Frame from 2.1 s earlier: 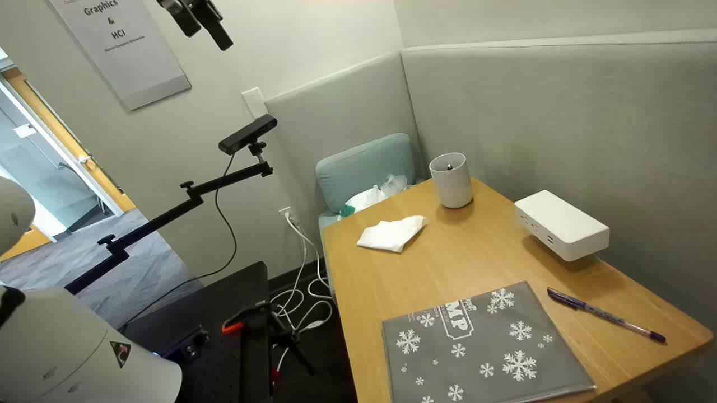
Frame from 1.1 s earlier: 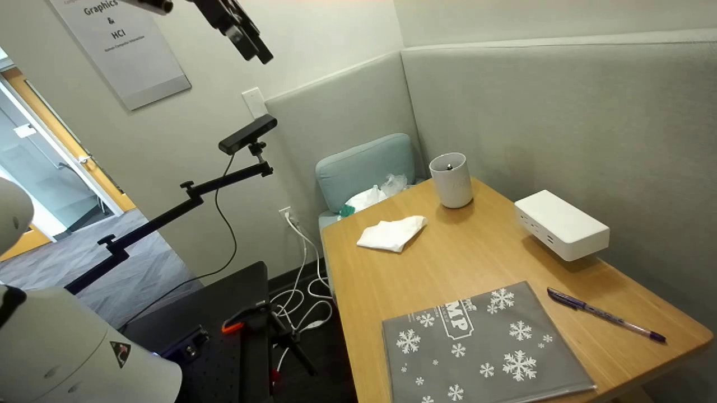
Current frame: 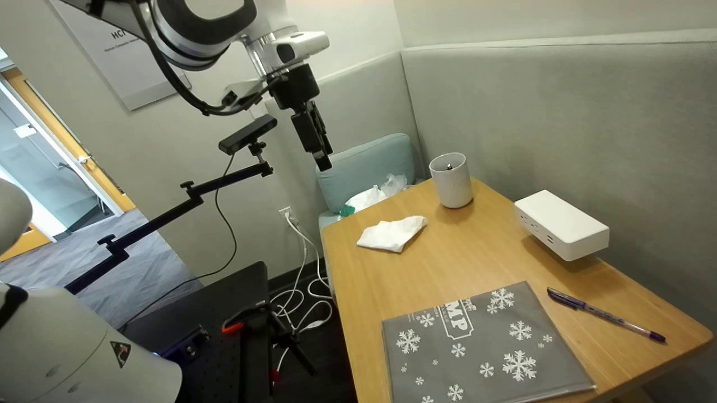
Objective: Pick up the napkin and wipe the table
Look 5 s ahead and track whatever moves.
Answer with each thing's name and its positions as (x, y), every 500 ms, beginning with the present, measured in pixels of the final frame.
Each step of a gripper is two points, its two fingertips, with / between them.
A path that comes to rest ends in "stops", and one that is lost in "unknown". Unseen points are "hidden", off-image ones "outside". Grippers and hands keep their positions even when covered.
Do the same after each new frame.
white napkin: (392, 234) (392, 234) (392, 234) (392, 234) (392, 234) (392, 234) (392, 234) (392, 232) (392, 230) (398, 232) (407, 234)
gripper: (328, 167)/(328, 153) (343, 170)/(341, 155) (364, 203)/(358, 183) (380, 226)/(374, 206) (387, 234)/(382, 213) (394, 240)/(390, 218) (397, 243)/(393, 222) (399, 245)/(396, 229) (401, 237)/(400, 233) (400, 234)/(400, 234) (411, 239)/(411, 238)

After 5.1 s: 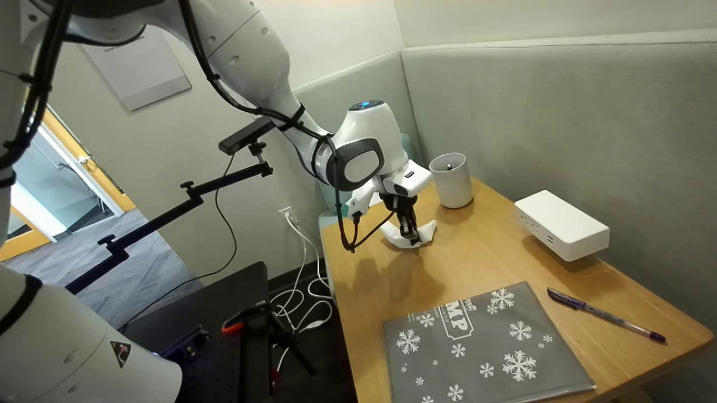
white napkin: (409, 235) (434, 251) (433, 257) (402, 248) (380, 241) (384, 247) (401, 264) (395, 250) (389, 233) (385, 219) (384, 221)
gripper: (417, 242)/(417, 241) (444, 260)/(444, 260) (444, 269)/(445, 268) (407, 256)/(407, 255) (382, 246)/(381, 246) (390, 253)/(390, 252) (407, 277)/(407, 277) (408, 275)/(408, 274) (399, 239)/(399, 238) (393, 222)/(392, 218) (394, 222)/(387, 207)

